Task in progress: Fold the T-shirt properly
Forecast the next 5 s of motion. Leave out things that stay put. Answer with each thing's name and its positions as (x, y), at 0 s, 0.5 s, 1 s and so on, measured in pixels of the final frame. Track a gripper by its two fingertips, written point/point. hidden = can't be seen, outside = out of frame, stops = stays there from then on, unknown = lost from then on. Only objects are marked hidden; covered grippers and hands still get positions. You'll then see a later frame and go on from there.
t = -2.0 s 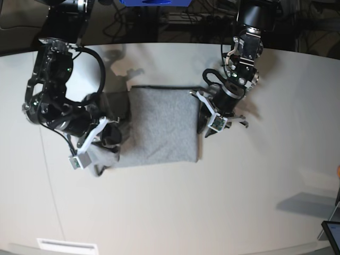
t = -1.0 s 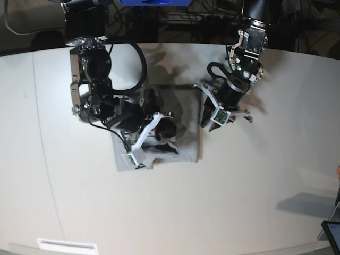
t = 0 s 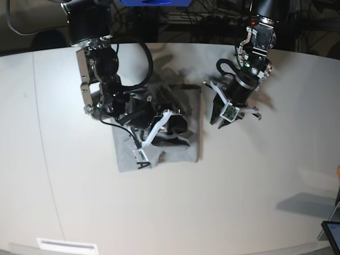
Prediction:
robot's left gripper: (217, 120)/(211, 116) (219, 117)/(214, 114) (235, 113)/(230, 111) (243, 111)/(238, 108) stops
robot's right gripper: (183, 129)/(177, 130) (183, 146)/(172, 149) (135, 139)/(135, 139) (151, 137)/(151, 137) (172, 131)/(172, 131) (180, 146)/(179, 146) (197, 141)/(197, 141) (179, 165)/(179, 165) (158, 151)/(158, 150) (175, 145)/(175, 145) (181, 157)/(181, 157)

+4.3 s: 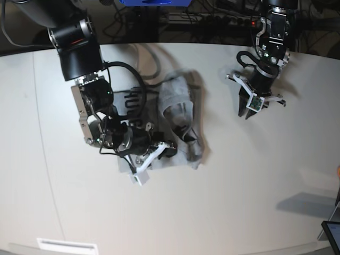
robot's left gripper: (243, 111)/(238, 108) (243, 110)/(238, 108) (243, 110)/(239, 108) (243, 110)/(238, 108) (242, 111)/(238, 109) (233, 117)/(228, 114) (221, 118)/(216, 115) (205, 119)/(200, 116) (212, 118)/(208, 115) (224, 115)/(212, 108) (218, 113)/(199, 102)
robot's right gripper: (173, 152)/(172, 152) (178, 146)/(178, 146) (171, 121)/(171, 121) (163, 110)/(163, 110) (161, 108)/(161, 108) (178, 112)/(178, 112) (179, 115)/(179, 115) (116, 114)/(116, 114) (149, 102)/(148, 102) (147, 102)/(147, 102) (141, 95)/(141, 95)

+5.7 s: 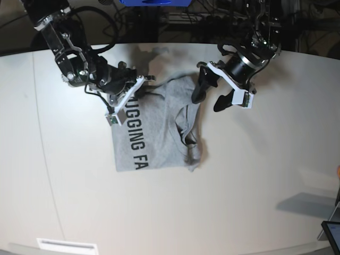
grey printed T-shirt: (157, 127) (157, 127) (157, 127) (158, 126) (159, 126) (162, 125) (165, 125) stops
robot's left gripper: (211, 105)/(193, 97) (201, 103)/(183, 95) (195, 103)/(191, 101) (203, 105)/(202, 105) (204, 105)/(204, 105) (215, 106)/(214, 105) (235, 105)/(224, 102) (237, 124)/(222, 118) (243, 158)/(228, 156) (246, 146)/(246, 146) (276, 122)/(276, 122)
robot's right gripper: (141, 94)/(141, 94) (141, 94)/(141, 94) (141, 94)/(141, 94) (141, 94)/(140, 94) (141, 94)/(141, 94) (141, 94)/(141, 94) (145, 94)/(145, 94) (151, 109)/(151, 109) (150, 107)/(149, 107) (152, 125)/(151, 125) (187, 138)/(187, 138)

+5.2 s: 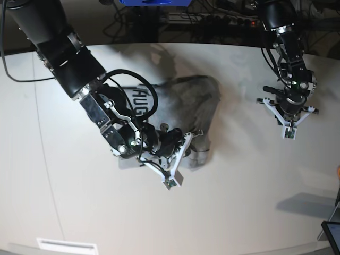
robot's left gripper: (279, 120)/(279, 120) (281, 110)/(281, 109) (281, 109)/(281, 109) (280, 109)/(279, 109) (253, 75)/(252, 75) (215, 68)/(215, 68) (211, 83)/(211, 83) (226, 97)/(226, 97) (230, 96)/(229, 96) (216, 69)/(215, 69) (187, 74)/(187, 73)
robot's right gripper: (186, 151)/(186, 151) (179, 154)/(179, 154) (192, 155)/(191, 155) (189, 160)/(188, 160) (142, 177)/(141, 177) (125, 173)/(125, 173) (122, 169)/(122, 169) (119, 167)/(119, 167) (116, 166)/(116, 166) stops

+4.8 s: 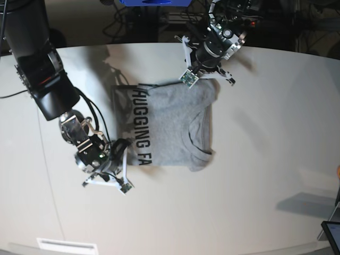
grey printed T-shirt: (164, 124) (164, 124) (163, 129) (164, 133) (164, 138) (160, 141) (153, 145) (150, 146) stops
robot's left gripper: (189, 68)/(189, 68) (195, 80)/(194, 80) (213, 96)/(213, 96) (217, 116)/(217, 116) (219, 135)/(219, 134) (206, 151)/(206, 151) (188, 166)/(187, 166) (172, 172)/(172, 172) (209, 169)/(209, 169) (251, 164)/(250, 164) (257, 116)/(256, 116)
robot's right gripper: (114, 167)/(114, 167) (114, 167)/(114, 167) (112, 164)/(112, 164) (107, 151)/(107, 151) (108, 145)/(108, 145) (112, 135)/(111, 135) (114, 127)/(114, 127) (120, 118)/(119, 118) (118, 121)/(117, 121) (86, 143)/(85, 143) (103, 141)/(103, 141)

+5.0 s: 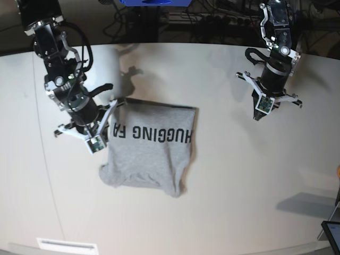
robot's left gripper: (257, 116)/(256, 116) (247, 140)/(246, 140) (250, 142)/(250, 142) (212, 163)/(211, 163) (197, 157)/(197, 157) (210, 164)/(209, 164) (170, 164)/(169, 164) (177, 157)/(177, 157) (203, 160)/(202, 160) (232, 124)/(232, 124) (232, 103)/(232, 103)
robot's right gripper: (103, 141)/(103, 141) (136, 124)/(136, 124) (135, 114)/(135, 114) (139, 126)/(138, 126) (138, 125)/(137, 125) (138, 125)/(137, 125) (138, 125)/(138, 125) (137, 124)/(137, 124) (140, 137)/(140, 137) (128, 127)/(128, 127) (121, 94)/(120, 94)

